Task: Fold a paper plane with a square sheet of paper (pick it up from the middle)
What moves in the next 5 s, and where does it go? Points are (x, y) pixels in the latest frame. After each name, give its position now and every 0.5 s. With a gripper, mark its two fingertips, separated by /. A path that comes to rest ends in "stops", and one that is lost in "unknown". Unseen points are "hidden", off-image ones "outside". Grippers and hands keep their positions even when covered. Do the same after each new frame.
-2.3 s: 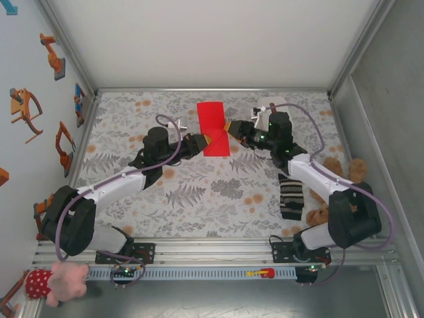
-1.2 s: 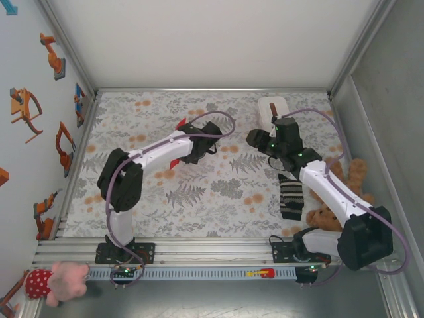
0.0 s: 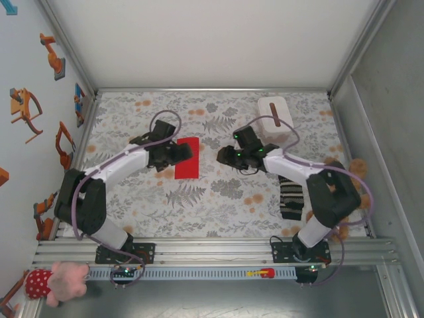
red paper sheet: (187, 158) (187, 158) (189, 159) (199, 163) (209, 168) stops
robot's left gripper: (169, 163)/(189, 156) (152, 169)/(170, 157) (156, 170)/(174, 158) (171, 169)/(189, 159) (179, 177)/(196, 165) (191, 181)/(201, 175) (195, 185)/(201, 181) (197, 184)/(203, 180) (200, 182)/(206, 178) (201, 173)/(207, 169) (201, 173)/(204, 171)
robot's right gripper: (219, 158)/(227, 161) (190, 162)/(195, 164) (193, 165)/(199, 166) (213, 169)/(219, 170) stops

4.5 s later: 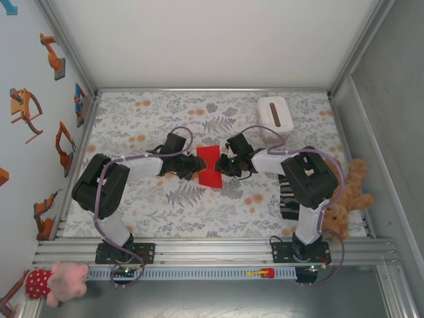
robot's left gripper: (201, 173)/(207, 169) (201, 173)/(204, 171) (202, 171)/(202, 171) (202, 169)/(202, 169) (203, 170)/(203, 170) (203, 171)/(203, 170) (202, 172)/(202, 171) (201, 172)/(203, 170) (190, 164)/(196, 158) (200, 164)/(203, 161) (202, 168)/(206, 165)
robot's right gripper: (216, 170)/(218, 171) (215, 169)/(218, 170) (218, 160)/(225, 162) (215, 173)/(228, 168) (202, 186)/(212, 176) (205, 185)/(212, 177) (208, 180)/(211, 176) (208, 180)/(208, 180) (205, 184)/(205, 184) (203, 189)/(203, 189) (207, 184)/(207, 184)

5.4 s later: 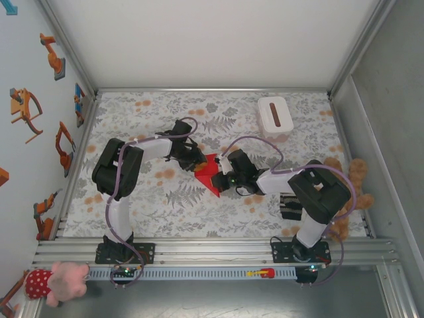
robot's left gripper: (203, 168)/(206, 165) (203, 168)/(207, 166) (204, 165)/(207, 163) (203, 166)/(207, 164) (203, 166)/(206, 164) (204, 166)/(207, 164) (204, 166)/(207, 164) (204, 166)/(207, 164) (198, 165)/(201, 162) (203, 175)/(205, 173) (205, 176)/(207, 174)

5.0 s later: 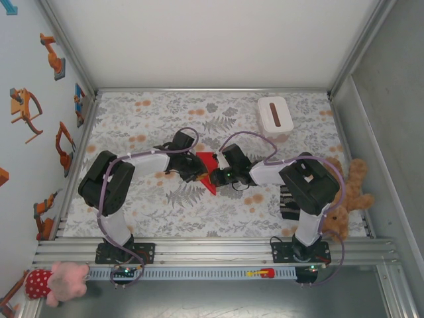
robot's right gripper: (210, 179)/(210, 179) (210, 179)/(210, 179) (210, 179)/(210, 179) (210, 179)/(210, 179) (210, 179)/(210, 179) (210, 179)/(210, 179) (214, 174)/(219, 174) (208, 179)/(208, 179) (206, 186)/(206, 186) stops

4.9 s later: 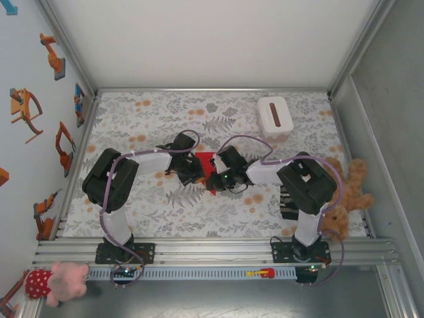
robot's left gripper: (203, 179)/(204, 179) (203, 179)/(204, 179) (203, 179)/(204, 179) (203, 179)/(204, 179) (204, 180)/(204, 179) (204, 180)/(205, 179) (206, 178)/(207, 178) (207, 183)/(208, 183) (200, 178)/(201, 178) (188, 168)/(189, 168) (177, 162)/(182, 158)
robot's right gripper: (206, 188)/(206, 188) (211, 192)/(211, 192) (208, 189)/(208, 189) (211, 193)/(211, 193) (214, 191)/(214, 191) (211, 190)/(211, 190) (211, 190)/(211, 190) (211, 191)/(211, 191) (212, 191)/(212, 191) (212, 188)/(212, 188) (210, 181)/(212, 181)

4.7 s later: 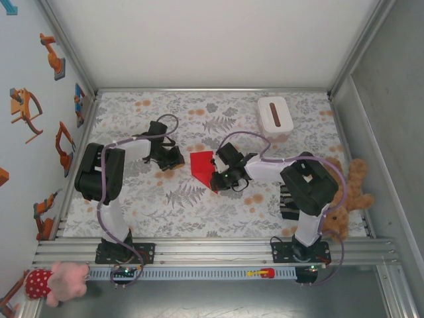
robot's left gripper: (183, 165)/(184, 164) (179, 170)/(186, 164) (190, 175)/(196, 169) (196, 176)/(200, 172) (198, 176)/(202, 173) (202, 175)/(205, 172) (202, 172)/(202, 172) (200, 165)/(201, 165) stops
robot's right gripper: (212, 188)/(212, 188) (206, 174)/(209, 174) (209, 179)/(212, 179) (212, 179)/(214, 179) (212, 179)/(214, 179) (213, 178)/(214, 179) (212, 173)/(218, 173) (209, 178)/(224, 172) (208, 180)/(214, 176) stops

